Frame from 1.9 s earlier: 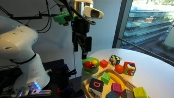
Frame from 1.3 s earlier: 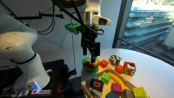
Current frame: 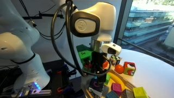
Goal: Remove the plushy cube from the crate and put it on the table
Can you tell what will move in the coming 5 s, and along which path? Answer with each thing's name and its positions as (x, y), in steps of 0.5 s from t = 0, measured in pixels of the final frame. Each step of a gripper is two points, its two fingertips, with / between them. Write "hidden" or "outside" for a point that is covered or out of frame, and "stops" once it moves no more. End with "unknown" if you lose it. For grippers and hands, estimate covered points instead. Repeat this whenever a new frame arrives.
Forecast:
black plush cube with letters: (96, 88) (96, 88) (96, 88) (96, 88) (96, 88) (96, 88) (97, 86) (99, 84) stops
gripper: (98, 85)/(92, 74) (98, 87)/(93, 75) (98, 87)/(93, 76) (99, 89)/(94, 77) (99, 92)/(95, 80) (98, 94)/(95, 82) (99, 91)/(98, 86) (102, 88)/(102, 88) (107, 84)/(107, 84) (108, 86)/(105, 80) (107, 88)/(102, 75)

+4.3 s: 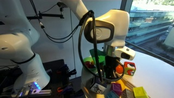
black plush cube with letters: (99, 85) (99, 85) (99, 85) (99, 85) (99, 85) (99, 85) (99, 85) (99, 85) (99, 85) (102, 84) (108, 82)
gripper: (108, 84)/(107, 82) (108, 87)/(104, 77) (104, 87)/(101, 75) (102, 86)/(99, 74) (99, 85)/(98, 73) (98, 84)/(97, 72) (98, 84)/(97, 73) (98, 85)/(97, 73) (99, 86)/(97, 74) (99, 84)/(98, 78) (103, 81)/(103, 79)

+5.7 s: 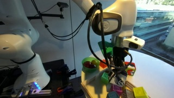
black plush cube with letters: (118, 78) (126, 76) (132, 76) (135, 77) (134, 75) (132, 74) (132, 76) (138, 79) stops
gripper: (117, 74)/(116, 72) (126, 72)/(124, 70) (131, 73)/(130, 72) (135, 74)/(134, 72) (134, 72)/(133, 70) (133, 70)/(131, 67) (132, 71)/(127, 64) (123, 68)/(117, 61) (114, 64)/(107, 58) (109, 58)/(100, 51) (105, 49)/(95, 43)

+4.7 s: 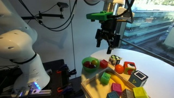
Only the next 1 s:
gripper: (108, 54)/(98, 48) (102, 45)/(93, 39) (98, 36)/(90, 33)

